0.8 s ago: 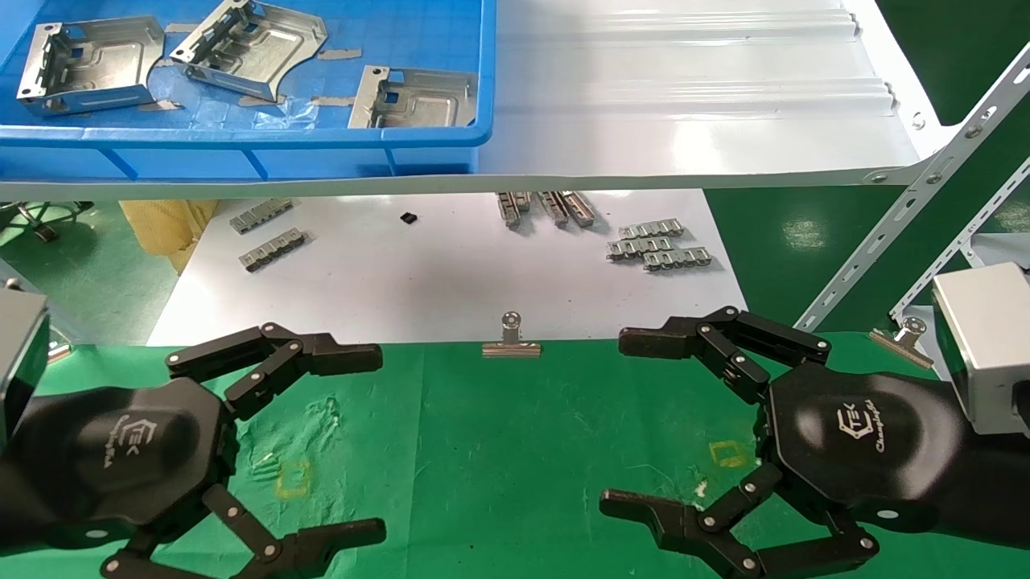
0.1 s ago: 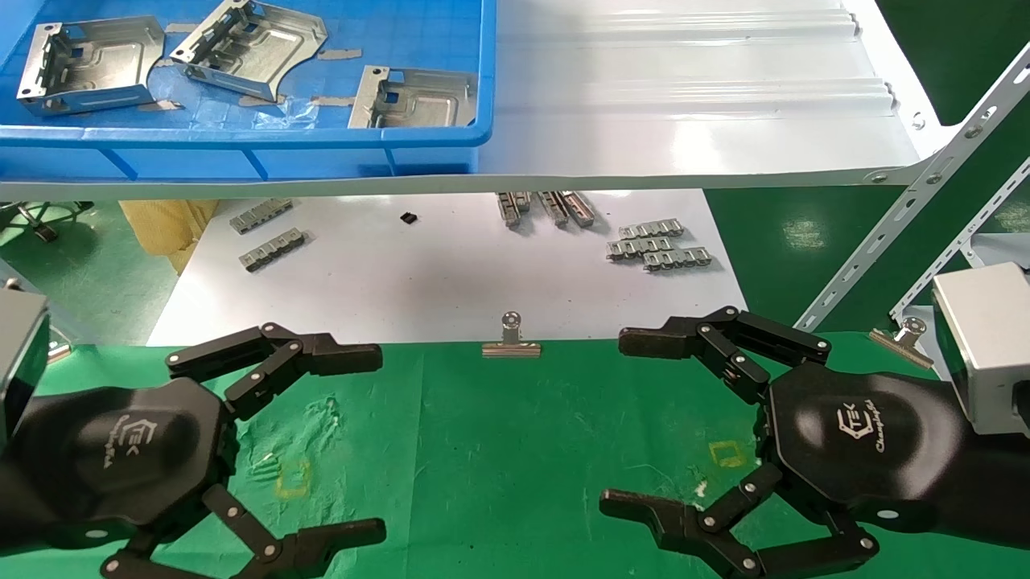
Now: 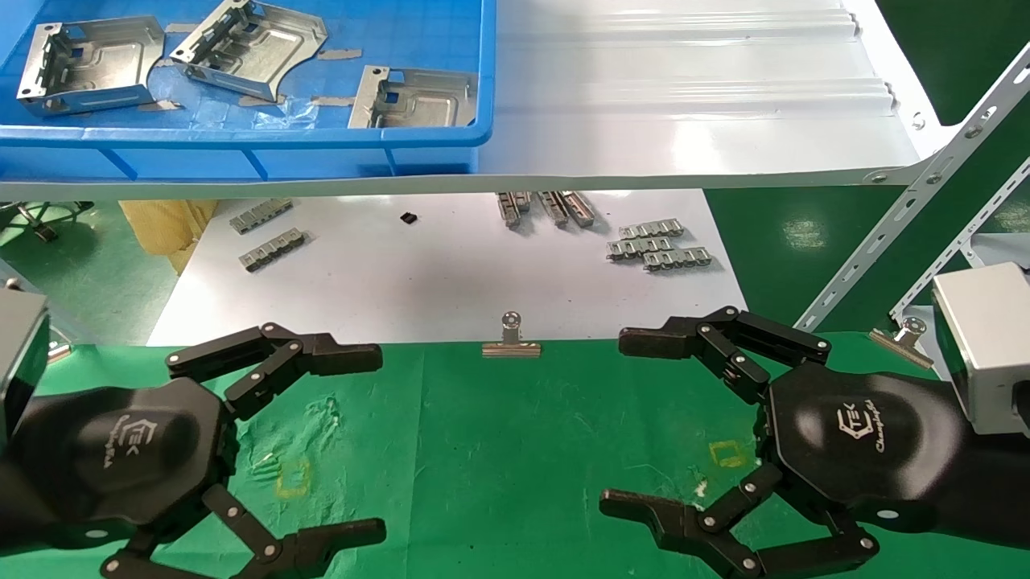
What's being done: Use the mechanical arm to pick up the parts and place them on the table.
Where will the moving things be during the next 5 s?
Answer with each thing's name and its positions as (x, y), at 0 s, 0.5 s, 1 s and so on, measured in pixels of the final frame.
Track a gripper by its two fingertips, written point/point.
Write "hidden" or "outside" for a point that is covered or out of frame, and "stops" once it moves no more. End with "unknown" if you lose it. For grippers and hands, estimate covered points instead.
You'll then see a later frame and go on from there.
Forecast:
silver sheet-metal bracket: (251, 48) (251, 48) (251, 48) (251, 48) (251, 48) (251, 48) (251, 48) (251, 48) (251, 48) (251, 48) (279, 108)
robot's left gripper: (380, 508)/(376, 365) (380, 508)/(376, 365) (380, 508)/(376, 365) (380, 508)/(376, 365) (380, 508)/(376, 365) (387, 465)/(378, 327) (376, 63)/outside outside (262, 16)/outside (247, 15)/outside outside
robot's right gripper: (612, 504)/(618, 342) (612, 504)/(618, 343) (604, 491)/(610, 350) (589, 455)/(594, 374) (583, 425)/(585, 399) (583, 416)/(584, 408) (583, 417)/(584, 407) (584, 435)/(587, 390) (595, 474)/(602, 361) (609, 499)/(615, 345) (612, 504)/(618, 342)

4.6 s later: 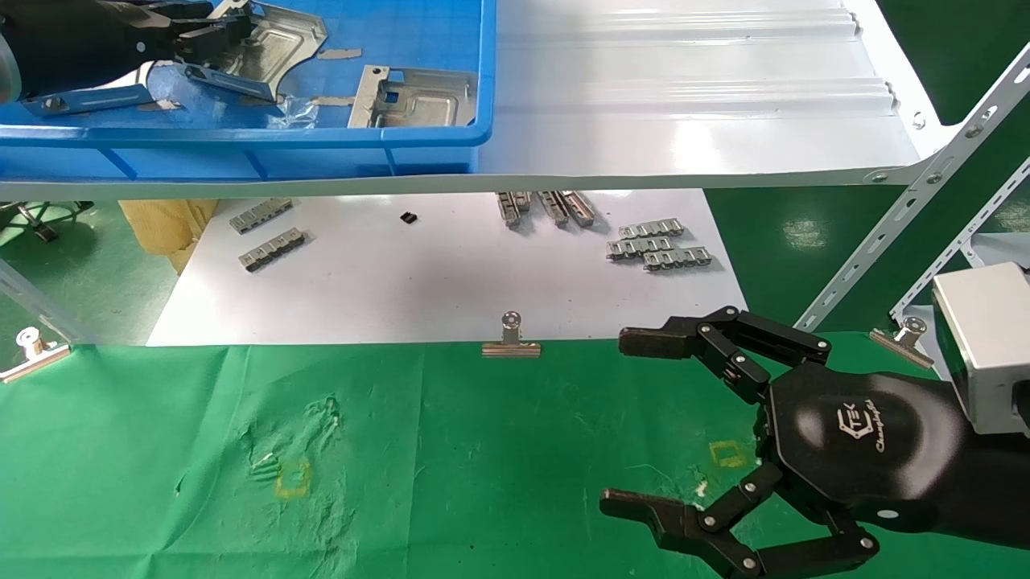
silver sheet-metal bracket: (251, 48) (286, 123) (321, 198) (356, 273) (317, 396) (295, 457) stops
robot's left gripper: (244, 13)/outside outside outside (366, 189)/(364, 173) (332, 396)/(333, 384) (323, 424)/(325, 413) (320, 429)/(321, 410) (304, 403)/(295, 362) (320, 407)/(304, 339) (343, 402)/(325, 321) (361, 413)/(345, 318)

